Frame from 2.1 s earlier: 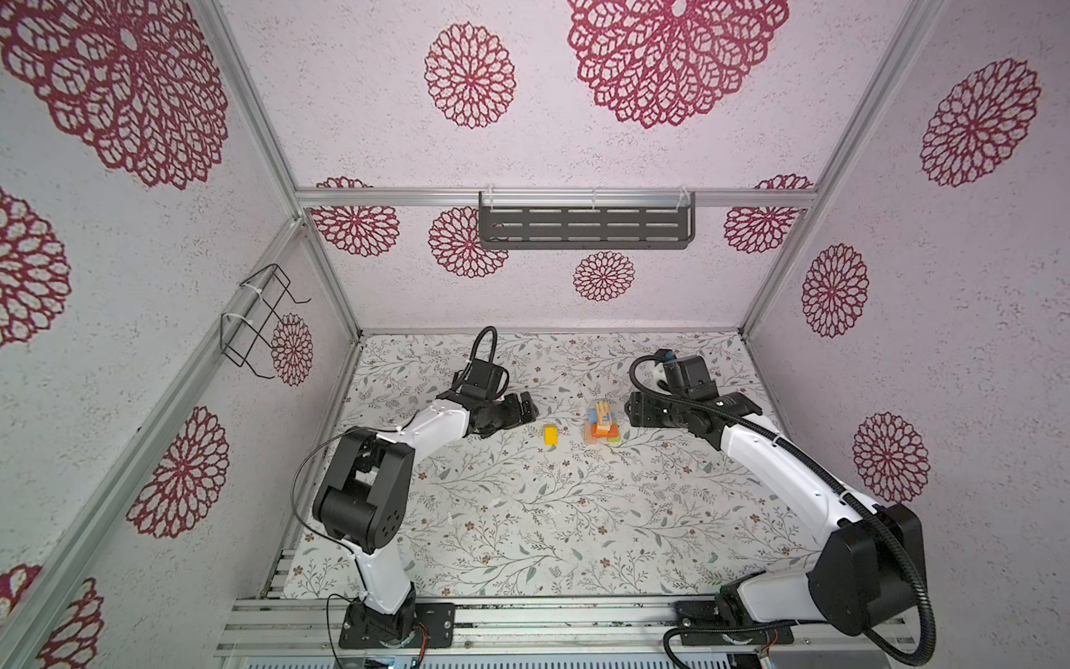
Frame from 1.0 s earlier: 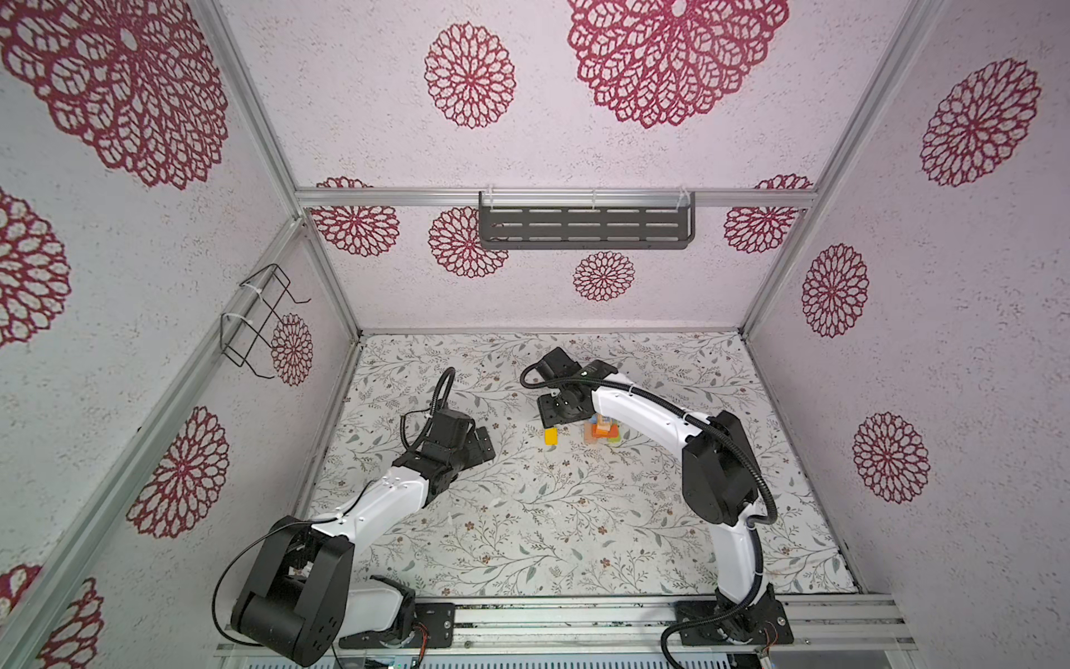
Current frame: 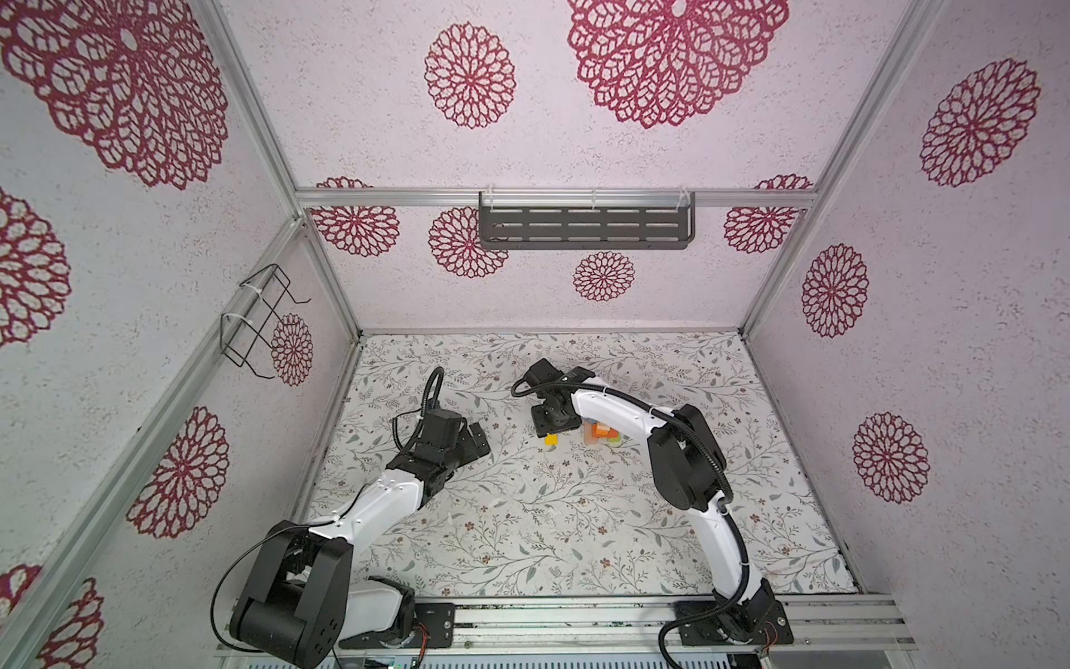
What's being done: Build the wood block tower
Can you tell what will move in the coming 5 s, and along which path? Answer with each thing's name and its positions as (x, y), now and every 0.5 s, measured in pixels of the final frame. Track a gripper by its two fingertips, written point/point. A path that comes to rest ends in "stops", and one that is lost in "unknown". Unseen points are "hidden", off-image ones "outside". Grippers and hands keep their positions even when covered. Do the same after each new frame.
yellow wood block: (550, 435) (550, 437) (549, 437) (549, 437) (554, 435) (576, 428) (597, 421) (605, 418) stops
robot's left gripper: (447, 451)/(483, 434) (446, 451)/(481, 434) (446, 451)/(481, 433) (446, 451)/(481, 434) (447, 452)/(482, 434) (449, 449)/(484, 432) (470, 429)/(507, 415) stops
robot's right gripper: (541, 429)/(561, 424) (544, 430)/(556, 427) (540, 430)/(561, 426) (539, 430)/(558, 426) (543, 433)/(555, 430) (547, 422)/(559, 419) (586, 403)/(600, 401) (601, 409)/(614, 408) stops

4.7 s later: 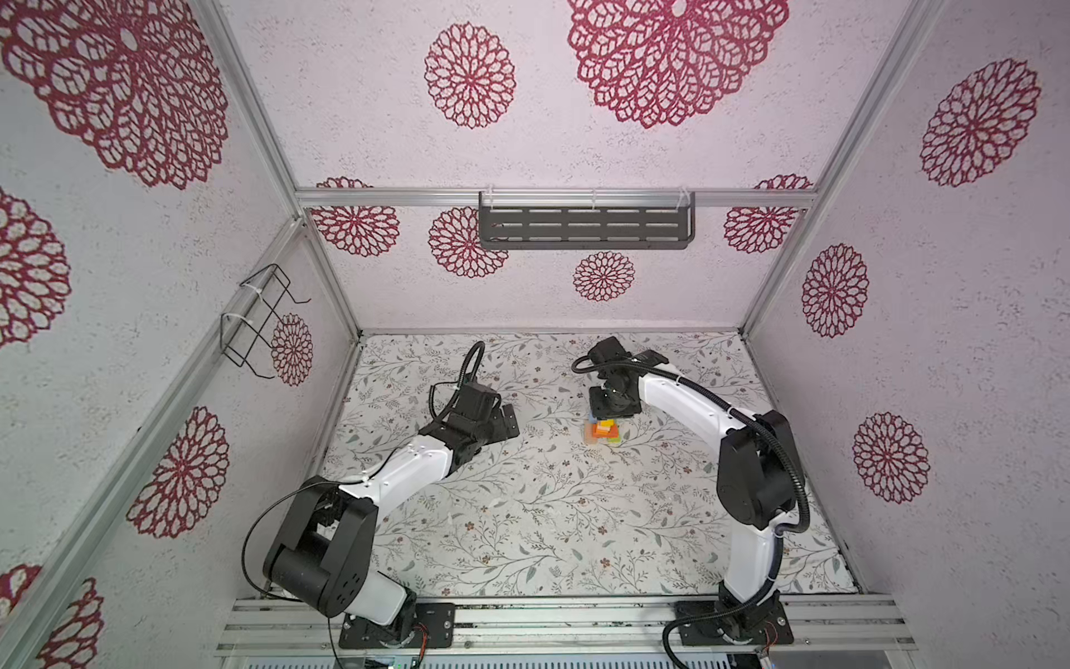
robot's left gripper: (476, 427)/(514, 417) (476, 427)/(513, 417) (475, 427)/(513, 417) (457, 425)/(497, 413) (386, 429)/(432, 410) (336, 457)/(378, 433) (346, 436)/(387, 419) (343, 439)/(385, 422) (353, 430)/(397, 418) (372, 421)/(413, 415) (373, 405)/(414, 398)
robot's right gripper: (600, 412)/(614, 411) (598, 407)/(613, 406) (596, 409)/(614, 408) (600, 404)/(623, 403) (663, 414)/(710, 419) (701, 454)/(749, 465) (712, 438)/(758, 453) (694, 433)/(740, 441) (694, 432)/(740, 439) (694, 431)/(740, 439) (695, 423)/(741, 431)

